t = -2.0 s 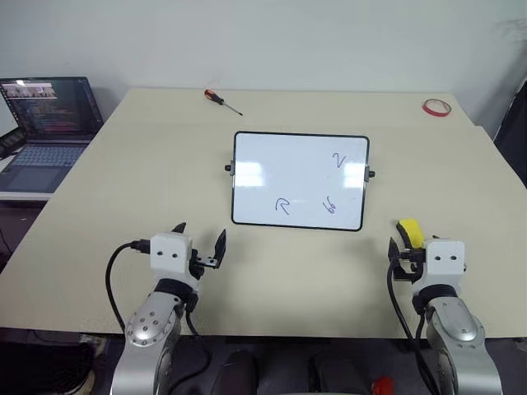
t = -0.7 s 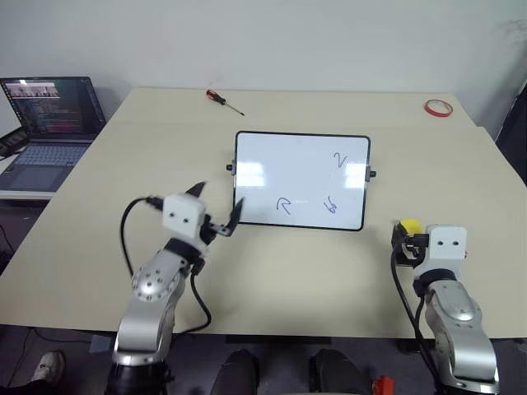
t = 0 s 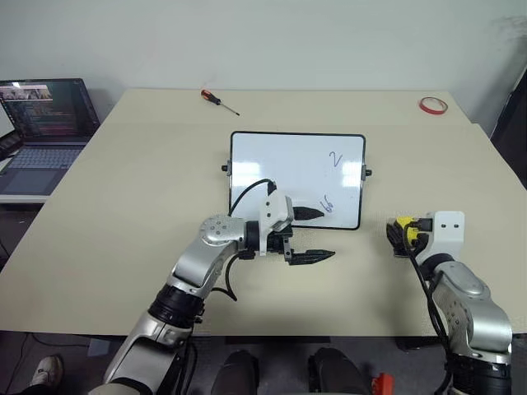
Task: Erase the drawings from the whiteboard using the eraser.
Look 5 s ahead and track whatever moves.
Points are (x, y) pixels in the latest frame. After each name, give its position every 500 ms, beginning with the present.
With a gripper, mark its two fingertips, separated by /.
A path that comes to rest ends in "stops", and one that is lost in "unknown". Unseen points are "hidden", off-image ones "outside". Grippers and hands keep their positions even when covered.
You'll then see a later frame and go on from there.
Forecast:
yellow and black eraser: (408, 233) (408, 233) (408, 233) (408, 233) (404, 229) (397, 221) (365, 191) (341, 181) (333, 201) (333, 216) (328, 207)
left gripper: (324, 215)/(336, 253) (325, 211)/(336, 249) (327, 209)/(338, 248) (328, 209)/(339, 248) (318, 205)/(332, 241) (299, 197)/(319, 230) (289, 197)/(311, 227) (286, 195)/(309, 224) (288, 191)/(311, 220) (287, 198)/(310, 227) (282, 211)/(306, 239)
right gripper: (387, 223)/(427, 221) (381, 222)/(421, 215) (385, 221)/(420, 213) (389, 223)/(417, 217) (391, 218)/(412, 217) (383, 212)/(406, 213) (351, 184)/(374, 185) (328, 177)/(350, 177) (320, 199)/(342, 197) (321, 216)/(341, 210) (318, 207)/(337, 200)

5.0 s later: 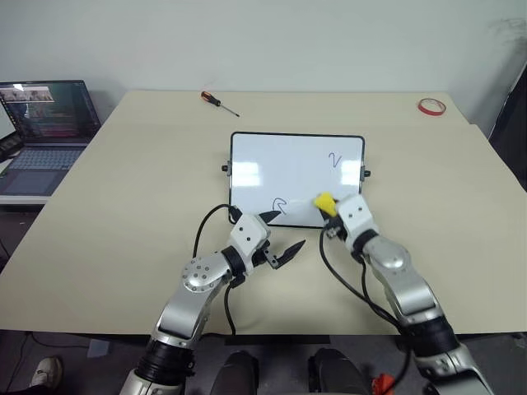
yellow and black eraser: (328, 207) (343, 217) (359, 210) (371, 212) (367, 198) (354, 158) (339, 166) (344, 154) (334, 176) (344, 193) (340, 206)
left gripper: (282, 211)/(306, 239) (278, 213)/(303, 241) (278, 211)/(302, 239) (275, 208)/(299, 236) (277, 202)/(302, 230) (282, 189)/(307, 217) (283, 189)/(307, 217) (285, 190)/(310, 217) (286, 192)/(310, 219) (250, 203)/(280, 226) (220, 221)/(255, 238)
right gripper: (318, 207)/(337, 199) (333, 217)/(352, 210) (347, 208)/(368, 203) (359, 211)/(380, 204) (355, 196)/(376, 191) (343, 159)/(364, 152) (329, 167)/(349, 161) (334, 154)/(353, 149) (323, 176)/(342, 168) (331, 192)/(350, 185) (327, 206)/(347, 197)

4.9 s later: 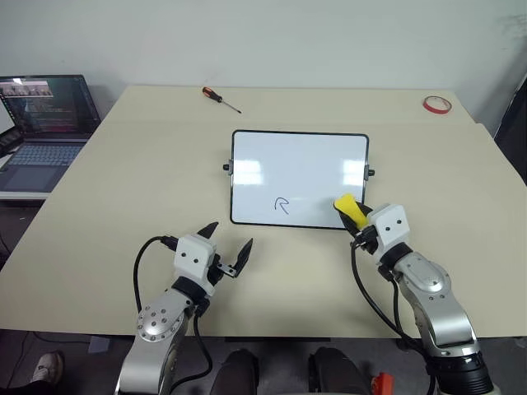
yellow and black eraser: (351, 211) (310, 194) (296, 208) (282, 221) (293, 202) (293, 210) (294, 218) (319, 217) (347, 208) (403, 225) (417, 228)
left gripper: (218, 221)/(253, 238) (226, 220)/(259, 237) (226, 214)/(260, 232) (226, 208)/(261, 226) (230, 211)/(264, 229) (232, 212)/(266, 230) (234, 213)/(268, 231) (247, 209)/(278, 233) (262, 204)/(289, 232) (320, 212)/(330, 250) (338, 208)/(346, 248)
right gripper: (338, 210)/(358, 202) (299, 196)/(315, 184) (286, 211)/(300, 198) (273, 226)/(284, 212) (284, 206)/(296, 192) (286, 214)/(296, 200) (287, 223)/(296, 208) (310, 220)/(324, 209) (338, 210)/(357, 201) (393, 224)/(415, 220) (404, 225)/(430, 222)

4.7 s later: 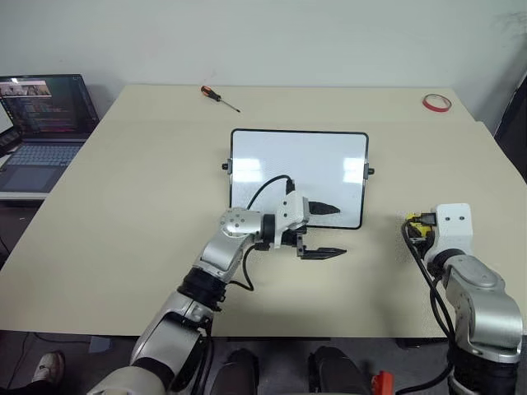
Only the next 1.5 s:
left gripper: (341, 211)/(348, 251) (336, 207)/(344, 247) (331, 203)/(341, 242) (311, 191)/(326, 226)
right gripper: (407, 226)/(429, 223) (402, 224)/(431, 221) (396, 222)/(432, 219) (392, 213)/(433, 212)

